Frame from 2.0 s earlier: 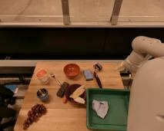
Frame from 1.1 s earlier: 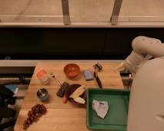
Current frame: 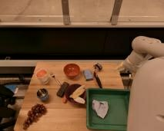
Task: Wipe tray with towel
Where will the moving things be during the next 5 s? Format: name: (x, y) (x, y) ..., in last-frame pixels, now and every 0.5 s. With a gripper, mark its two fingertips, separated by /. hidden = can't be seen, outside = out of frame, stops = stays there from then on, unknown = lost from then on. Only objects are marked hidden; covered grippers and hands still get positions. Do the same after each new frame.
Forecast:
robot's right gripper: (117, 72)/(135, 80) (116, 74)/(134, 82) (111, 82)/(129, 89) (108, 85)/(126, 91) (107, 89)/(125, 95) (103, 99)/(121, 104) (96, 106)/(114, 110) (95, 103)/(112, 106) (99, 103)/(109, 106) (105, 104)/(106, 104) (107, 103)/(108, 104)

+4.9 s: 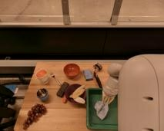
white towel: (101, 110) (108, 107) (108, 103) (99, 100) (103, 105) (111, 106) (110, 102) (99, 104) (105, 111) (112, 107) (104, 103)
robot's right gripper: (106, 103)/(107, 104) (116, 101)/(117, 102) (113, 97)/(114, 97) (102, 94)/(103, 94) (106, 99)/(107, 99) (118, 100)/(119, 100) (114, 96)/(115, 96) (103, 98)/(105, 98) (111, 104)/(112, 105) (116, 100)/(117, 100) (107, 96)/(108, 96)

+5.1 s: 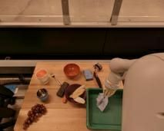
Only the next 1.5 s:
white towel: (102, 102) (108, 106) (116, 104) (106, 101)
robot's right gripper: (107, 96)/(108, 96) (113, 99)/(114, 99) (120, 98)/(121, 98) (110, 95)/(111, 95)

